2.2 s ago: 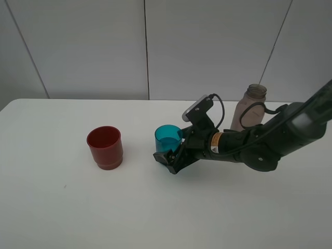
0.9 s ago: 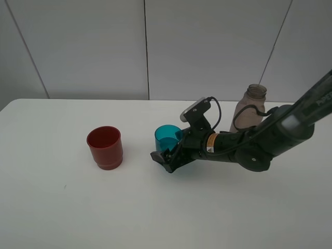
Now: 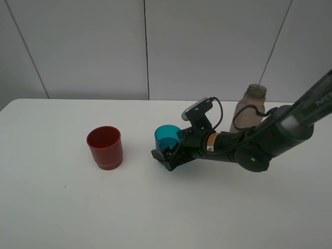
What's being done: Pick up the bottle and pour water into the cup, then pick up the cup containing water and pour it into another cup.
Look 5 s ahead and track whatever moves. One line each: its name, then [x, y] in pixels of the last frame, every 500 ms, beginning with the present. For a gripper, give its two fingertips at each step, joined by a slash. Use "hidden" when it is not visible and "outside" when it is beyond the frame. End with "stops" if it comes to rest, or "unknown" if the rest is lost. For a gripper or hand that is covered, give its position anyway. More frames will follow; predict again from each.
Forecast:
teal translucent cup: [168, 145] [168, 145] [169, 145] [169, 145] [169, 145] [171, 140] [166, 133] [156, 129] [147, 126] [143, 120] [140, 115]
black robot gripper: [152, 151]/[178, 138] [151, 150]/[178, 138] [155, 148]/[177, 139] [155, 148]/[177, 139] [155, 148]/[177, 139] [158, 143]/[179, 134] [153, 138]/[173, 127] [143, 136]/[163, 123] [136, 134]/[155, 118] [133, 130]/[151, 112] [131, 125]/[147, 106]

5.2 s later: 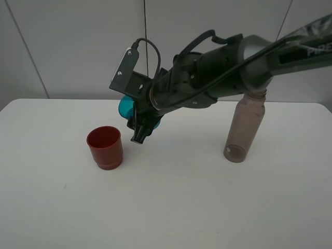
teal translucent cup: [139, 113] [132, 106] [129, 106] [127, 107] [128, 113] [126, 112] [123, 111] [122, 109] [121, 108] [118, 106] [117, 105]
black robot gripper: [130, 124]/[146, 104] [123, 118]/[139, 97] [121, 119]/[136, 96] [119, 121]/[134, 97] [122, 128]/[133, 102] [121, 128]/[129, 100] [121, 128]/[124, 99] [121, 126]/[122, 97] [122, 124]/[119, 95] [121, 122]/[116, 94] [121, 120]/[114, 92]

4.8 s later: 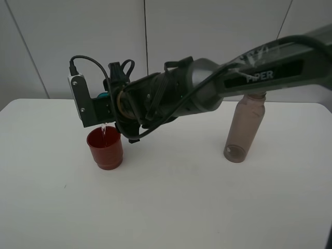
teal translucent cup: [117, 105] [116, 104] [116, 103] [115, 101] [116, 101] [114, 102] [106, 92] stops
black robot gripper: [121, 121]/[114, 93] [121, 119]/[113, 92] [120, 118]/[112, 90] [120, 117]/[110, 89] [121, 116]/[112, 89] [119, 117]/[109, 89] [113, 107]/[99, 80] [114, 107]/[97, 80] [114, 105]/[97, 80] [115, 104]/[96, 80] [116, 102]/[94, 81]

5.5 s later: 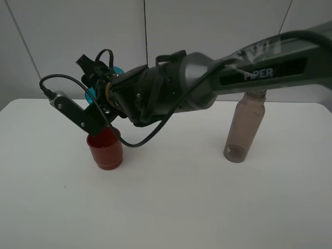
teal translucent cup: [105, 89] [105, 89] [105, 91] [106, 90] [103, 77] [113, 70] [142, 89] [155, 105] [154, 116] [161, 124] [169, 133]
black robot gripper: [117, 101]/[93, 81] [117, 100]/[92, 81] [115, 103]/[95, 80] [107, 107]/[105, 75] [92, 89]/[108, 64] [96, 79]/[122, 59] [125, 94]/[152, 80] [140, 109]/[166, 97] [139, 122]/[165, 109] [146, 130]/[172, 118] [154, 138]/[180, 126]

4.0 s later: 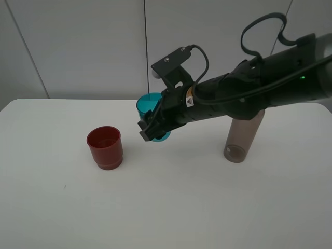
teal translucent cup: [154, 117] [161, 125] [169, 133] [177, 142] [179, 147] [181, 153] [181, 154] stops
black robot gripper: [139, 123]/[165, 109] [147, 131]/[173, 118] [155, 138]/[180, 127] [163, 146]/[188, 136] [165, 151]/[190, 141] [166, 155]/[192, 146] [167, 156]/[192, 147] [166, 156]/[192, 147] [166, 156]/[192, 147] stops

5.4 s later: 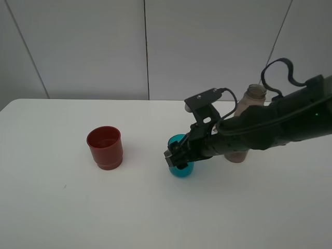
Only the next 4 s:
black robot gripper: [165, 153]/[197, 142] [167, 146]/[201, 135] [173, 151]/[209, 139] [177, 155]/[214, 142] outside outside outside outside outside

